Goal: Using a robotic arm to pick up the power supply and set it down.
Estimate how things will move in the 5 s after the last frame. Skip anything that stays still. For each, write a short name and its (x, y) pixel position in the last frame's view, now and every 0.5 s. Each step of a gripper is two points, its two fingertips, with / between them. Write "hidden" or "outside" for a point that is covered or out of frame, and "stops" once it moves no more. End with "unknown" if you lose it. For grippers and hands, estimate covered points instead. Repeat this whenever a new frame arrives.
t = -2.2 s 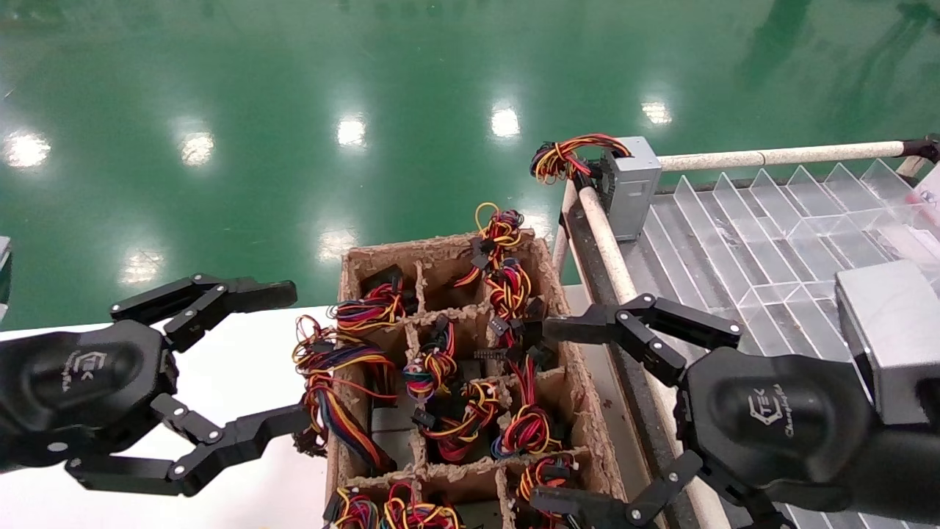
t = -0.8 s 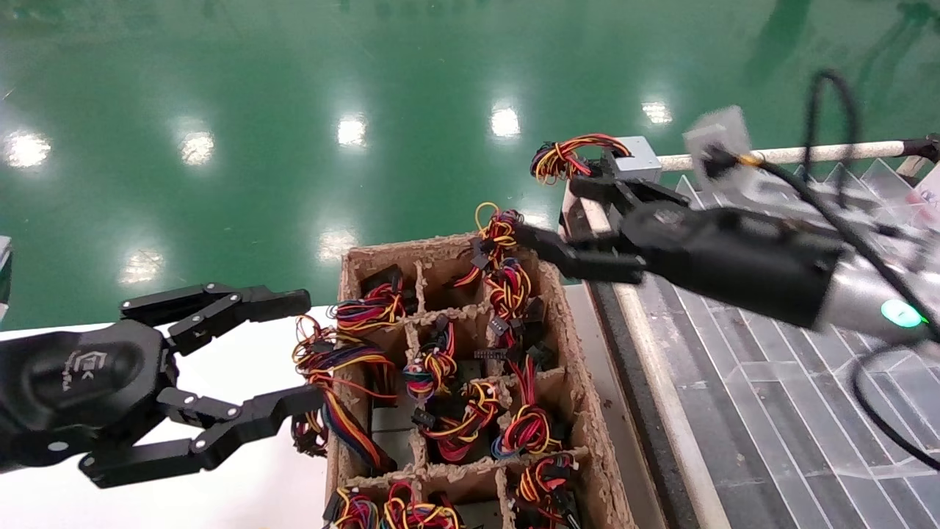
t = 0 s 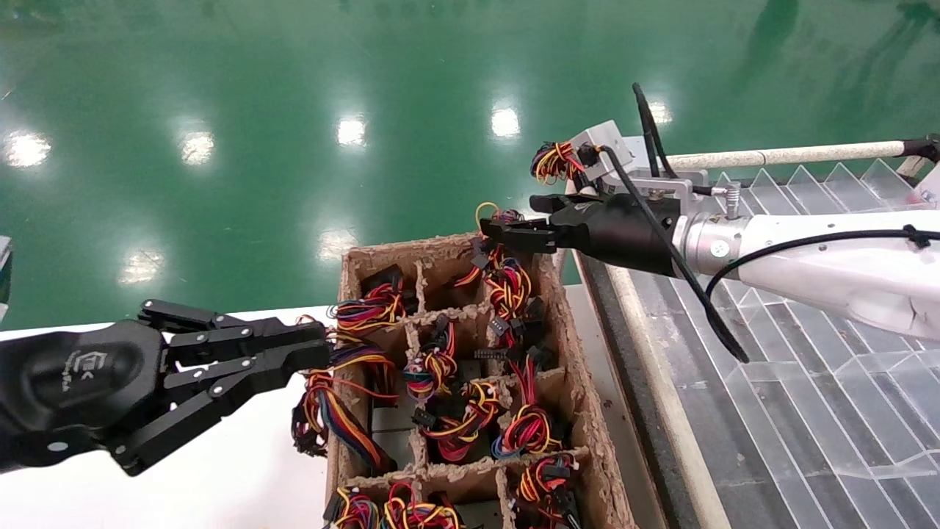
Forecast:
grey power supply with cable bundle: (498, 300) (498, 300) (498, 300) (501, 266) (527, 197) (595, 145) (658, 183) (657, 198) (648, 206) (640, 215) (639, 216)
right gripper: (532, 203)/(483, 226) (512, 213)/(488, 227) (495, 221)/(485, 229) (484, 137)/(475, 145) outside outside (720, 10)/(712, 21) (701, 29)/(693, 38) (666, 54)/(657, 62) (623, 79)/(614, 88) (619, 72)/(592, 96)

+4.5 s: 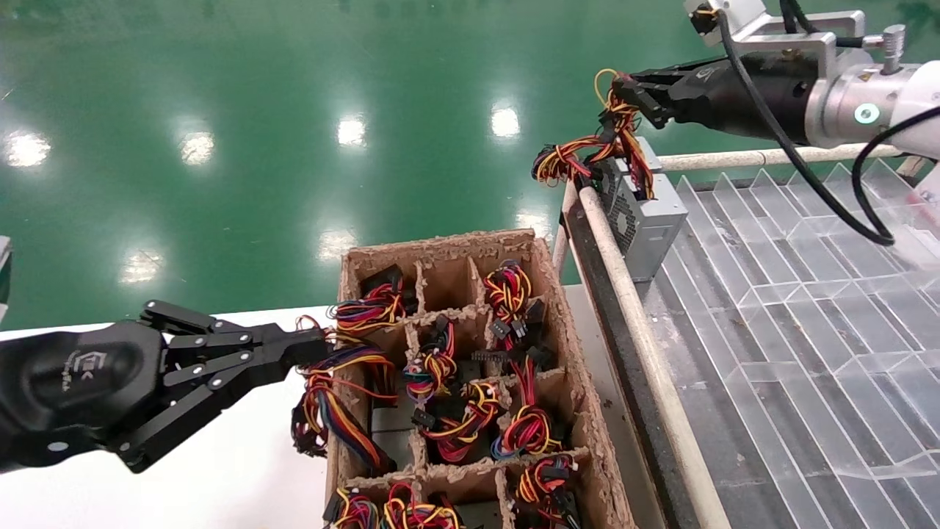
left gripper: (323, 338)/(326, 350) (323, 338)/(326, 350) (323, 338)/(326, 350) (323, 338)/(326, 350) (321, 329)/(326, 359) (312, 313)/(321, 380) (300, 295)/(313, 407) (292, 292)/(307, 416) stops
right gripper: (623, 79)/(614, 88) (619, 72)/(592, 96) (615, 65)/(570, 103) (600, 100)/(547, 154) (576, 167)/(531, 243) (558, 253)/(530, 374) (542, 351)/(538, 528) (545, 335)/(535, 508) (546, 331)/(535, 501) stops

